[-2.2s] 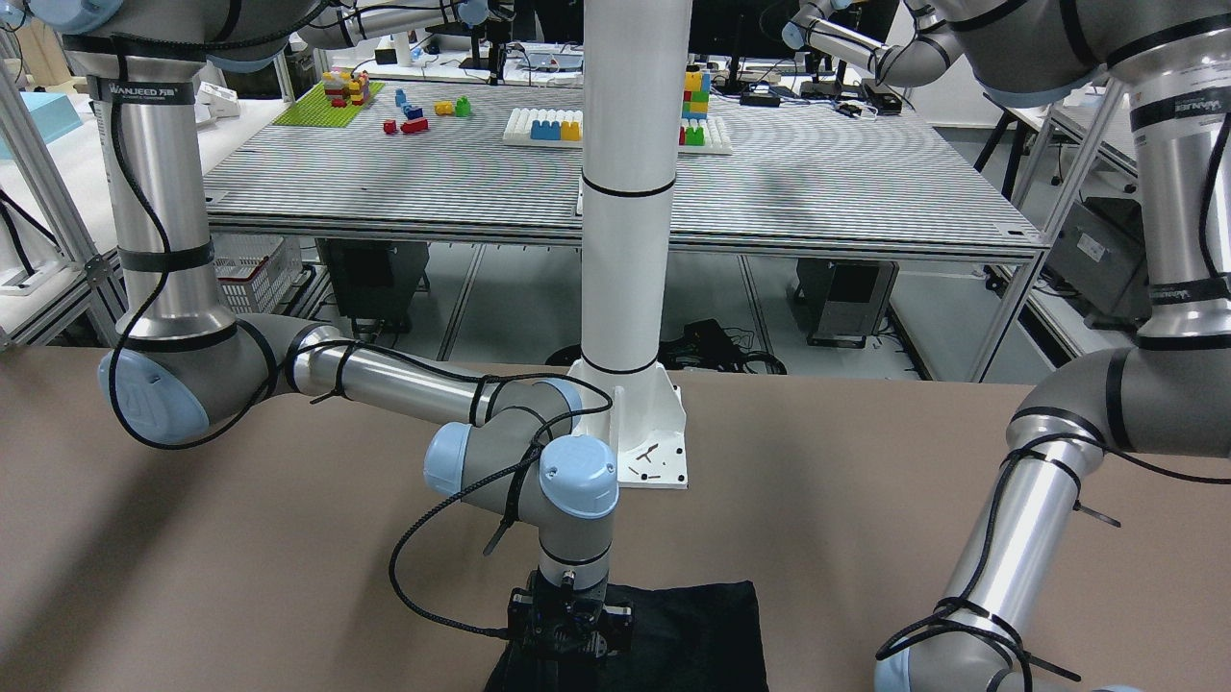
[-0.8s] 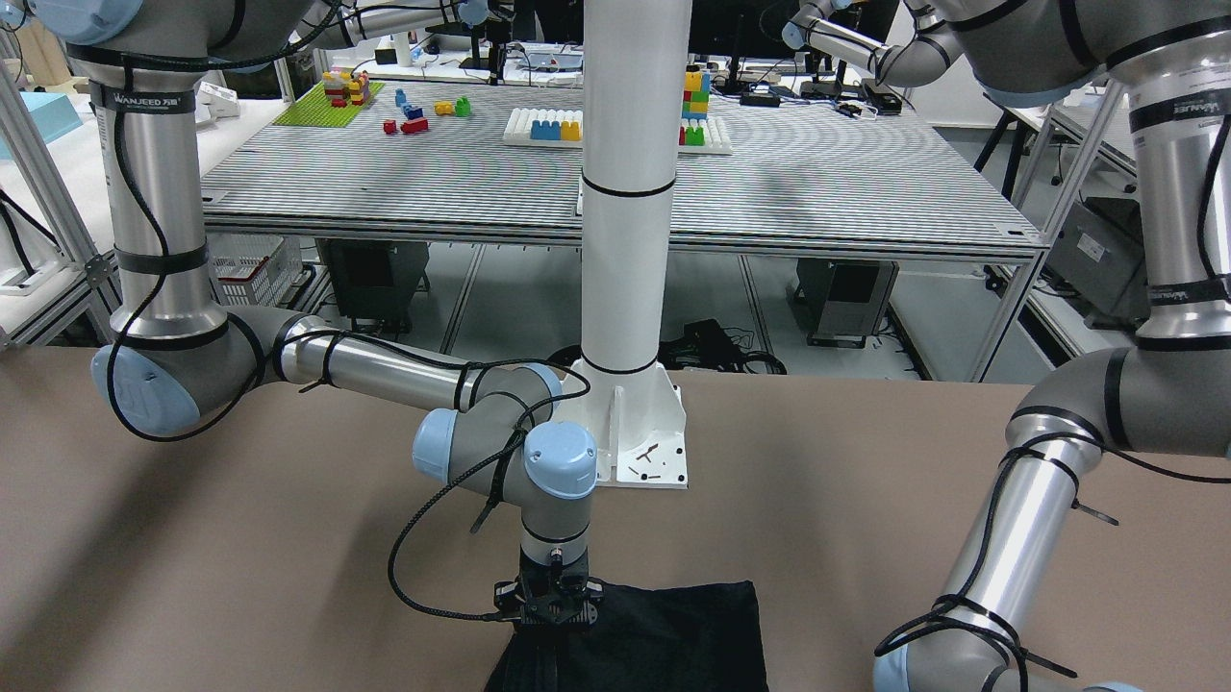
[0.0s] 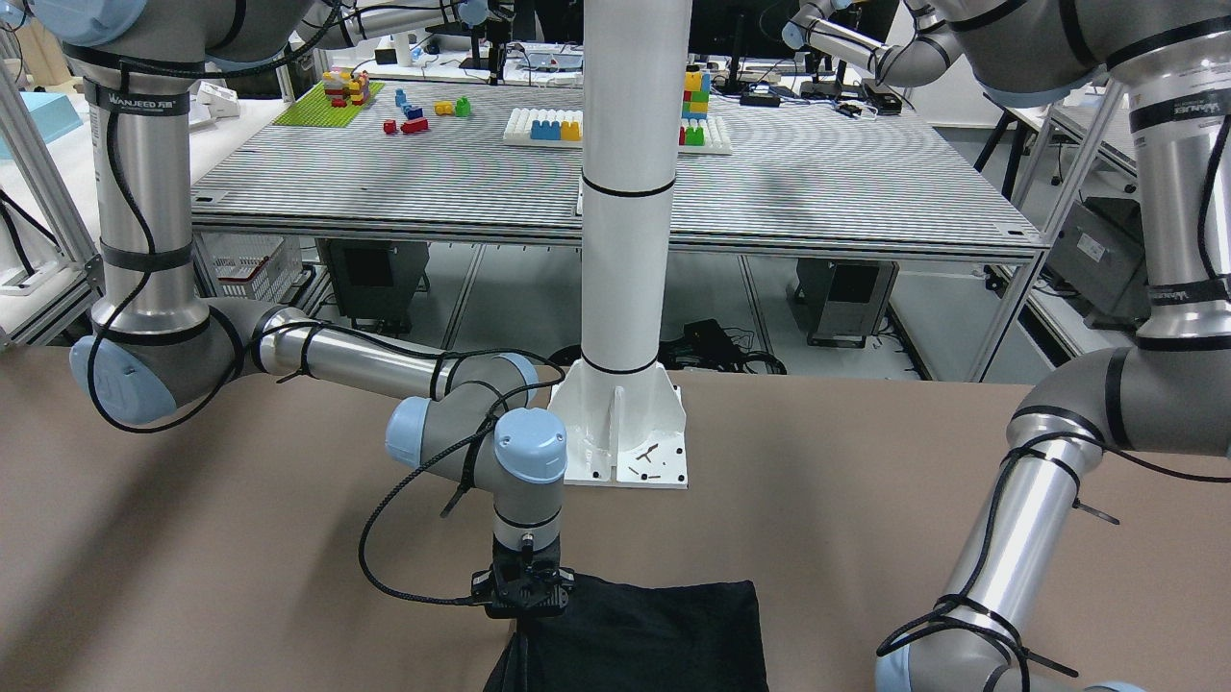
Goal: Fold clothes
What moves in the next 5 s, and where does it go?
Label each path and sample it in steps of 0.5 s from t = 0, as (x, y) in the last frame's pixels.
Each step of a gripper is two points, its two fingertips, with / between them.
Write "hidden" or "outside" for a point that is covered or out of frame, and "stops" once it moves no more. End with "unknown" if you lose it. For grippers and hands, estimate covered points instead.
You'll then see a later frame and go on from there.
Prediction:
left gripper: (517, 617)/(529, 617) (483, 620)/(524, 617) outside outside outside outside outside outside outside outside outside

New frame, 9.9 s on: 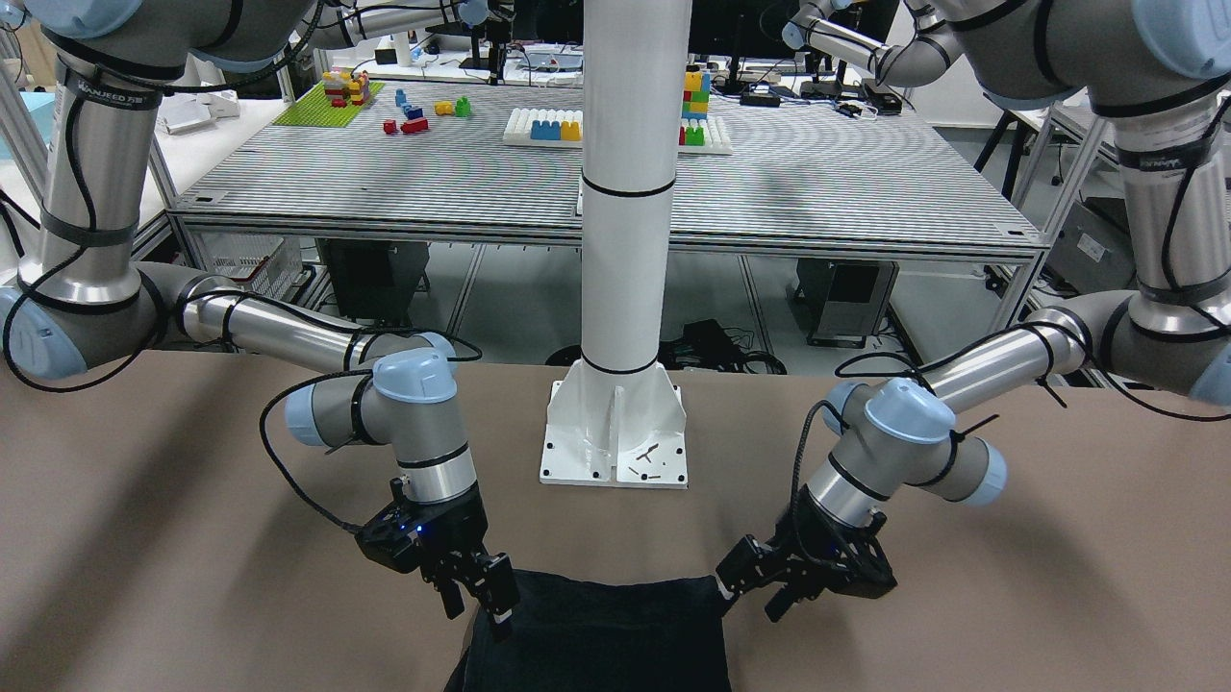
black garment: (596, 640) (596, 640) (596, 640) (596, 640) (596, 640) (596, 640) (596, 640) (596, 640) (596, 640) (595, 629) (593, 607)
left gripper: (454, 615)/(502, 627) (456, 603)/(501, 616) (457, 596)/(499, 611) (455, 596)/(498, 615) (453, 600)/(496, 617) (451, 603)/(494, 620) (454, 609)/(493, 622) (467, 619)/(494, 626) (480, 629)/(496, 630) (491, 609)/(500, 606) (499, 557)/(509, 554)
right gripper: (714, 607)/(771, 617) (696, 588)/(746, 591) (683, 576)/(725, 578) (678, 581)/(715, 586) (683, 582)/(710, 586) (689, 583)/(705, 586) (692, 584)/(702, 586) (692, 584)/(702, 586) (692, 584)/(702, 586) (689, 568)/(698, 569) (681, 534)/(691, 536)

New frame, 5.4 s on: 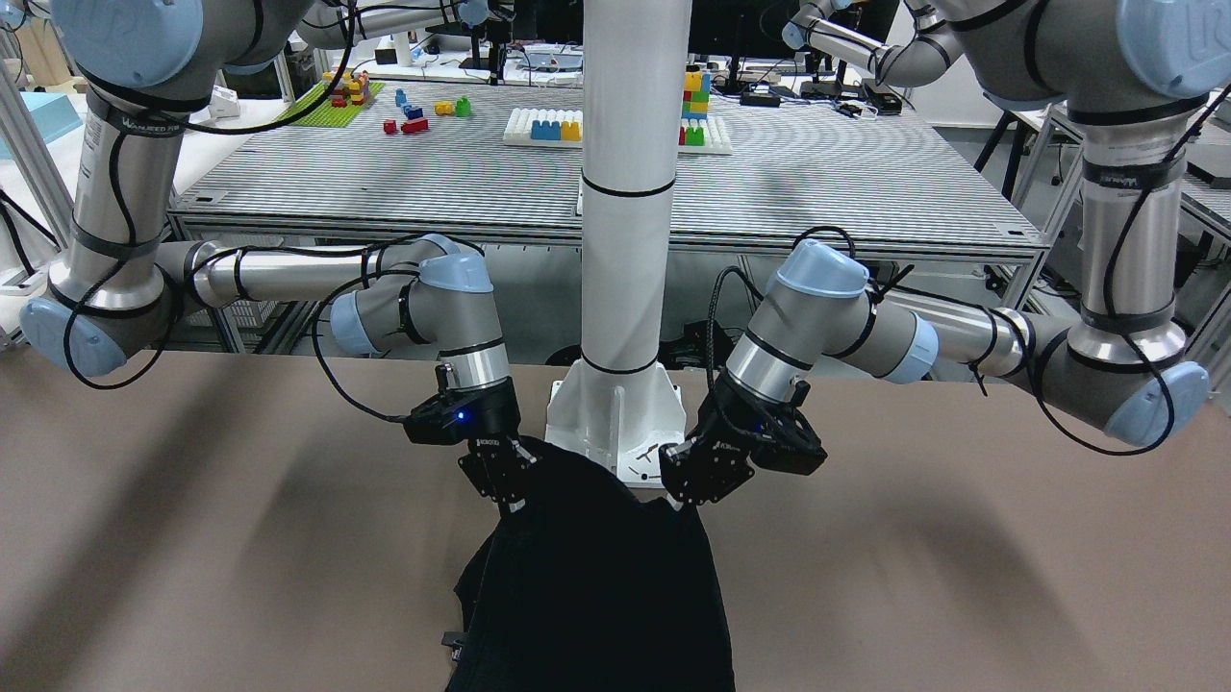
black garment: (591, 588) (567, 647) (553, 662) (539, 678) (532, 679) (526, 679) (521, 679) stops
left gripper: (506, 513)/(516, 509) (477, 605)/(489, 602) outside outside outside outside outside outside outside outside outside
right gripper: (675, 506)/(685, 507) (685, 657)/(696, 661) outside outside outside outside outside outside outside outside outside

